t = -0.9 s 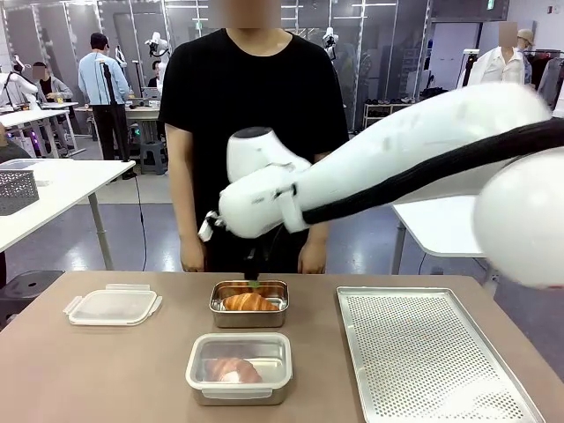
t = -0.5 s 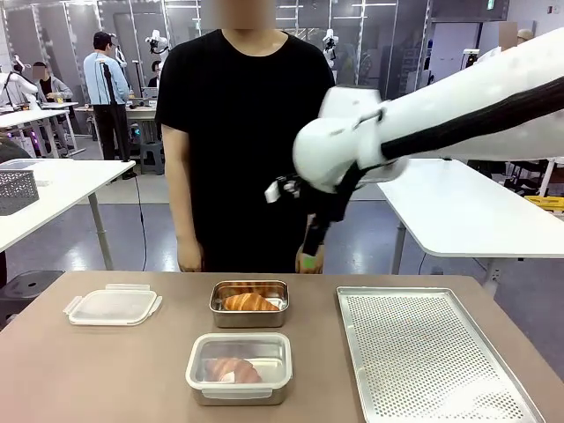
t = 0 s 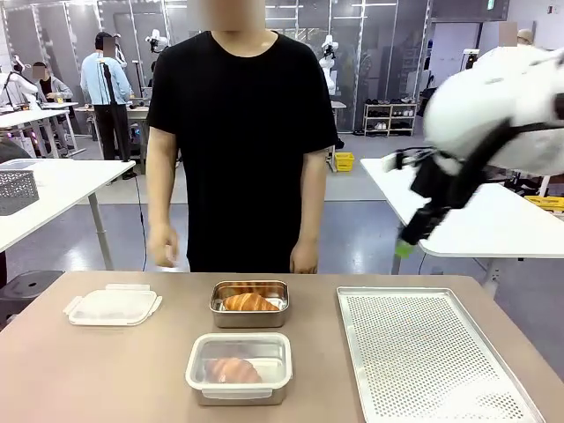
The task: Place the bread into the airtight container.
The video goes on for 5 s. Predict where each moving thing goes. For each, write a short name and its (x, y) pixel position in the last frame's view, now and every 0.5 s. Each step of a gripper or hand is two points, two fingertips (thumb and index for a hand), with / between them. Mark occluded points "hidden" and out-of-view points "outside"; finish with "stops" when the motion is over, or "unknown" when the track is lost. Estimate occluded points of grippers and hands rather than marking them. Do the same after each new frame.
clear plastic lid with white rim: (113, 306) (121, 300) (187, 276) (242, 263) (250, 294) stops
human hand on the left: (175, 259)/(170, 267) (147, 276)/(137, 283) (184, 266)/(174, 277) (215, 264)/(204, 280) (219, 293)/(206, 308) (219, 296)/(213, 314) (238, 296)/(231, 315) (245, 291)/(230, 317) (232, 278)/(201, 323) (219, 287)/(212, 330) (218, 291)/(223, 324)
human hand on the right: (292, 270)/(297, 278) (281, 270)/(286, 278) (277, 257)/(282, 267) (276, 256)/(284, 268) (283, 292)/(299, 305) (271, 294)/(280, 317) (253, 291)/(263, 315) (250, 286)/(263, 316) (272, 278)/(289, 321) (283, 308)/(278, 330) (281, 307)/(274, 325)
robot's right gripper: (417, 240)/(396, 255) (540, 209)/(502, 228) outside outside stops

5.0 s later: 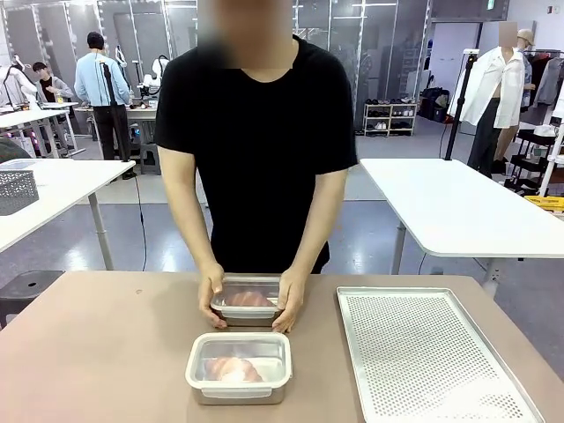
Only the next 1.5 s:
human hand on the left: (218, 291)/(223, 324) (215, 283)/(216, 308) (212, 276)/(209, 291) (211, 271)/(204, 281)
human hand on the right: (281, 307)/(274, 325) (293, 291)/(291, 305) (304, 275)/(307, 285) (311, 265)/(317, 273)

